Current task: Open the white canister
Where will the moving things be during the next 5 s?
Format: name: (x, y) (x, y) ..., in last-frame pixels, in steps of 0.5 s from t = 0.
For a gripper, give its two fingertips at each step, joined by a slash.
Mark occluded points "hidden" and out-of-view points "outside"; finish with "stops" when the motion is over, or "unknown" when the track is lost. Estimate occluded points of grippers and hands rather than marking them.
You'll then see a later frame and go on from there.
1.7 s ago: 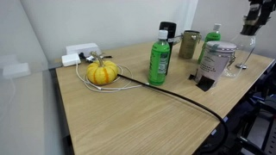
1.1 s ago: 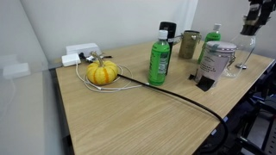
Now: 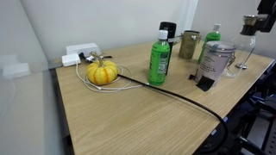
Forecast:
gripper: (264, 32)/(258, 31) (253, 36)/(248, 42) (251, 41)/(242, 49) (250, 49)/(236, 56) (240, 49)/(224, 54) (241, 47)/(224, 52) (242, 48)/(225, 52) (237, 50)/(227, 52) (238, 50)/(229, 52) (239, 52)/(234, 53) (239, 52)/(234, 53)

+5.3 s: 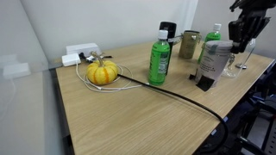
white canister with hinged lid: (214, 63) (214, 63) (213, 62) (213, 62) (213, 62) (213, 61) (213, 60) (212, 59) stops
gripper: (238, 52)/(234, 53) (238, 51)/(234, 52) (237, 49)/(233, 50) (237, 46)/(232, 47) (236, 42)/(232, 43) (235, 39)/(231, 40) (232, 36)/(228, 37) (230, 33)/(226, 33) (229, 32)/(225, 33) (227, 30)/(223, 31) (225, 28)/(221, 29)

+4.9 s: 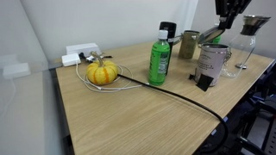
white canister with hinged lid: (211, 58) (210, 57) (210, 56) (210, 56) (210, 56) (210, 56) (210, 55) (209, 55) (207, 55) stops
gripper: (226, 28)/(221, 29) (222, 27)/(218, 28) (220, 25)/(216, 26) (220, 24)/(216, 25) (219, 23)/(216, 24) (215, 22)/(215, 22) (212, 21)/(212, 21) (208, 18)/(208, 18) (201, 20)/(201, 20) (200, 19)/(200, 19) (199, 19)/(198, 19)

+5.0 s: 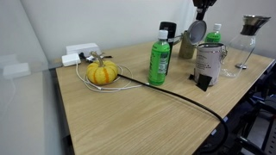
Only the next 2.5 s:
white canister with hinged lid: (206, 54) (209, 55) (212, 55) stops
gripper: (199, 19)/(198, 19) (194, 16)/(193, 16) (191, 13)/(191, 13) (194, 4)/(193, 4) outside outside

